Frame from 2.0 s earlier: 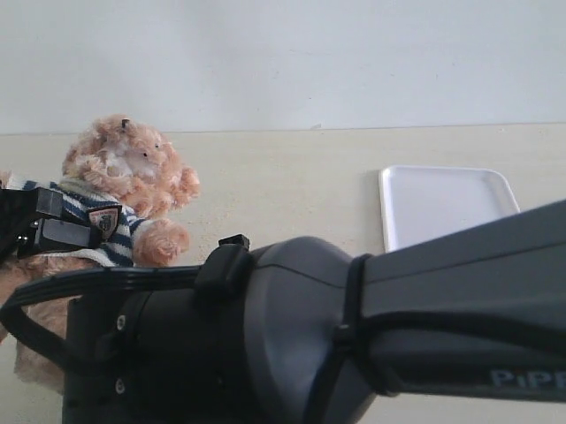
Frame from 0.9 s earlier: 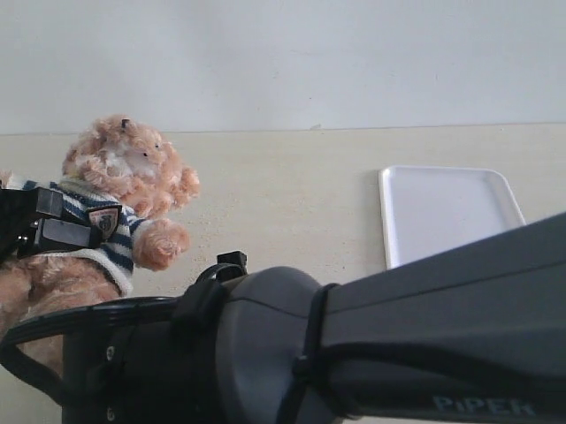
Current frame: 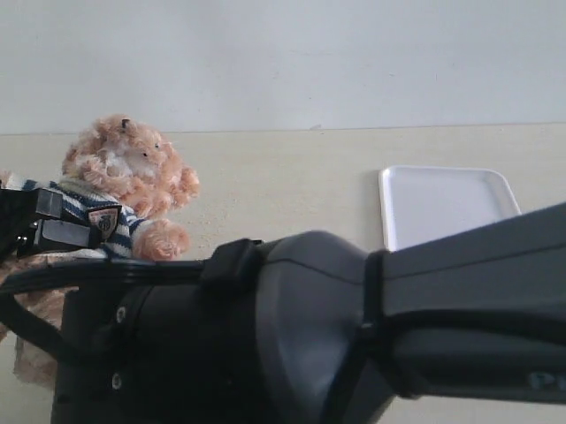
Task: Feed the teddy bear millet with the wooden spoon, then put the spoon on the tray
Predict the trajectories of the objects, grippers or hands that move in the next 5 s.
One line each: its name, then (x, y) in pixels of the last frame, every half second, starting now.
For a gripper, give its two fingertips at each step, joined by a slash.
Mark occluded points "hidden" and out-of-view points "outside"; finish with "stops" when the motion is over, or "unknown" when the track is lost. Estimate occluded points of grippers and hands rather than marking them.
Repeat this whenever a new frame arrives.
teddy bear in striped sweater: (89, 245) (87, 251) (83, 261) (83, 265) (83, 264) (83, 265) stops
dark red wooden spoon: hidden hidden (283, 254) (226, 170) (221, 163) hidden hidden hidden (155, 135) (156, 143) (165, 162)
robot's left gripper: (79, 251)/(111, 240) (78, 253)/(110, 243) (72, 266)/(105, 256) (74, 268)/(107, 258) (72, 267)/(105, 257) (71, 265)/(104, 255) (73, 267)/(106, 257) (75, 267)/(107, 257) (76, 269)/(109, 259) stops
robot's right gripper: (271, 365)/(272, 353) (285, 337)/(286, 325) (289, 279)/(294, 268) (213, 172)/(220, 161) (215, 160)/(221, 151) (184, 180)/(188, 170) (166, 156)/(168, 146) (163, 136)/(162, 126) (162, 138)/(160, 128) (164, 144)/(162, 134) (168, 168)/(168, 158)

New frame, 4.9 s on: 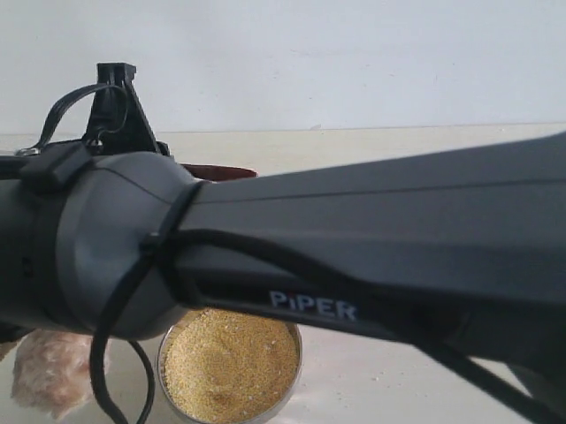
dark red wooden spoon: (161, 171) (182, 123) (275, 198) (360, 292) hidden (292, 332) hidden hidden hidden hidden hidden
robot's right gripper: (168, 169)/(167, 159) (168, 100)/(170, 89) (201, 97)/(209, 86) (300, 295)/(304, 285) (293, 329)/(293, 319) (297, 342)/(297, 331) (273, 348)/(272, 338) (281, 327)/(280, 316) (283, 330)/(280, 320) (294, 318)/(291, 309) (299, 339)/(296, 329)

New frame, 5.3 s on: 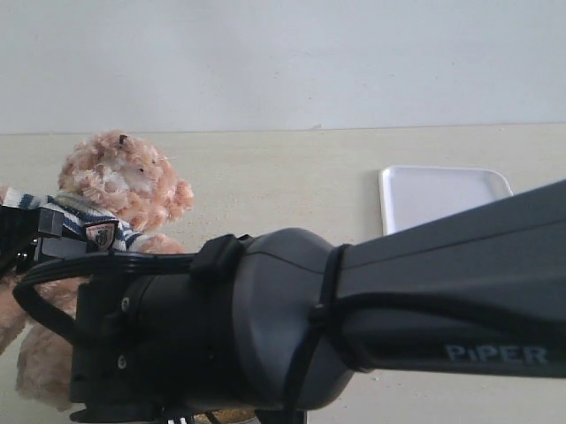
teddy bear in striped sweater: (83, 261) (83, 261) (83, 261) (82, 261) (80, 261) (78, 261) (79, 261) (86, 277) (93, 301) stops
dark red wooden spoon: hidden hidden hidden hidden hidden (285, 334) (277, 272) (243, 177) (253, 155) (215, 171) (194, 173)
robot's left gripper: (73, 264)/(106, 255) (73, 264)/(106, 255) (73, 264)/(106, 255) (70, 263)/(104, 255) (68, 261)/(102, 253) (66, 260)/(99, 253) (67, 258)/(101, 250) (77, 286)/(110, 276) (84, 305)/(114, 297) (84, 303)/(115, 295) (86, 301)/(117, 292)
robot's right gripper: (300, 349)/(297, 339) (300, 365)/(297, 355) (287, 368)/(286, 357) (287, 378)/(286, 367) (271, 369)/(271, 357) (271, 342)/(273, 330) (296, 312)/(300, 302) (240, 170)/(245, 162) (253, 157)/(258, 148) (206, 183)/(208, 173) (201, 188)/(203, 178)

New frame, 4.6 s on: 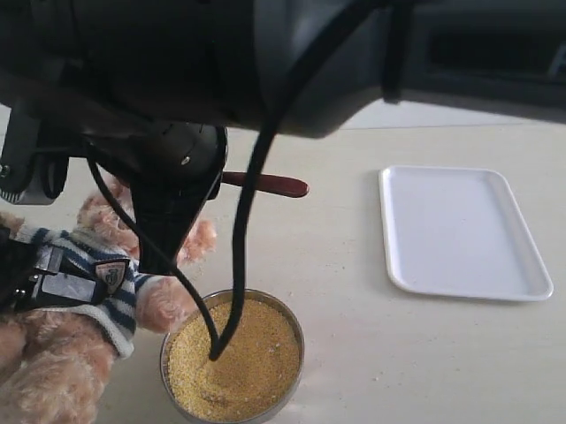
teddy bear in striped sweater: (94, 300) (94, 299) (94, 299) (94, 299) (94, 299) (94, 299) (94, 297) (94, 295) (93, 287) (92, 279) (92, 278)
dark red wooden spoon: (206, 175) (191, 172) hidden hidden (198, 174) (173, 180) (179, 175) (189, 177) (211, 190) (225, 198) (198, 168)
robot's left gripper: (84, 303)/(115, 295) (86, 301)/(117, 292) (87, 301)/(117, 291) (87, 301)/(117, 291) (87, 301)/(117, 291) (89, 303)/(119, 294) (89, 302)/(119, 292) (90, 299)/(120, 288) (90, 300)/(120, 289) (91, 283)/(121, 272) (92, 282)/(121, 271)
robot's right gripper: (204, 183)/(205, 172) (196, 177)/(198, 167) (180, 169)/(181, 158) (199, 190)/(198, 180) (199, 177)/(199, 167) (174, 185)/(173, 174) (181, 180)/(180, 170) (192, 180)/(192, 170) (181, 155)/(183, 144) (215, 207)/(216, 196) (175, 157)/(174, 147)

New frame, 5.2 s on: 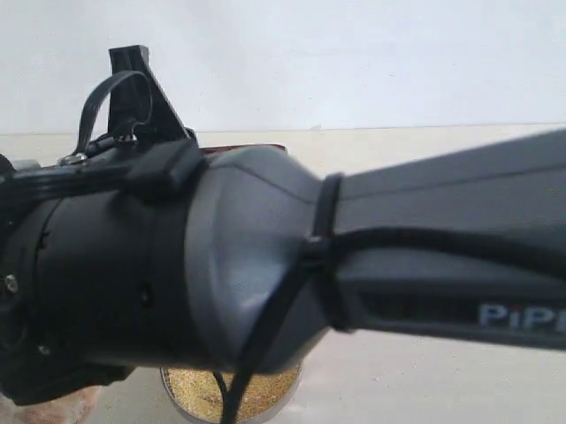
teddy bear in striped sweater: (92, 278) (93, 278) (94, 278) (90, 270) (83, 229) (101, 250) (118, 271) stops
dark red wooden spoon: (184, 152) (166, 132) (169, 142) (294, 129) (456, 114) (463, 137) (469, 160) (474, 172) (479, 181) (480, 191) (476, 190)
robot's left gripper: (94, 285)/(123, 274) (94, 285)/(123, 274) (94, 285)/(123, 274) (85, 274)/(116, 264) (69, 232)/(102, 225) (100, 249)/(129, 244) (88, 254)/(146, 244) (32, 213)/(104, 211) outside stops
robot's right gripper: (184, 157)/(182, 147) (166, 137)/(162, 126) (170, 147)/(167, 136) (276, 132)/(282, 122) (438, 115)/(447, 110) (464, 164)/(472, 159) (457, 165)/(465, 160) (455, 166)/(462, 162) (474, 169)/(482, 164) (465, 188)/(474, 184) (470, 193)/(478, 189)

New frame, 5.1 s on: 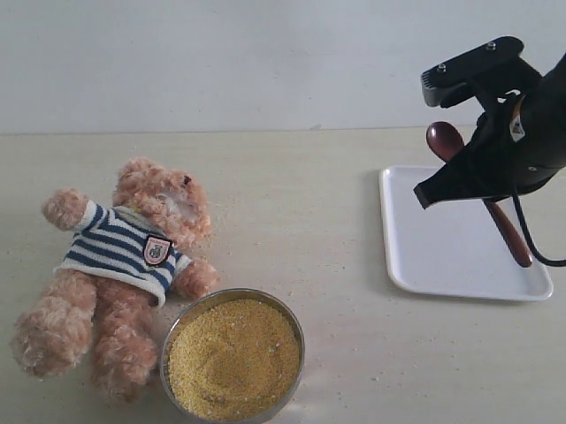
dark red wooden spoon: (476, 189) (474, 181) (479, 181) (478, 184) (488, 184) (504, 182) (489, 201) (474, 219) (466, 230) stops
robot's right gripper: (468, 190)/(476, 186) (460, 180)/(468, 177) (469, 177)/(477, 173) (472, 179)/(480, 176) (462, 195)/(470, 191) (510, 168)/(518, 166) (470, 204)/(477, 202) (462, 226)/(468, 224) (457, 226)/(469, 222) (464, 226)/(477, 222) (508, 48)/(510, 48)

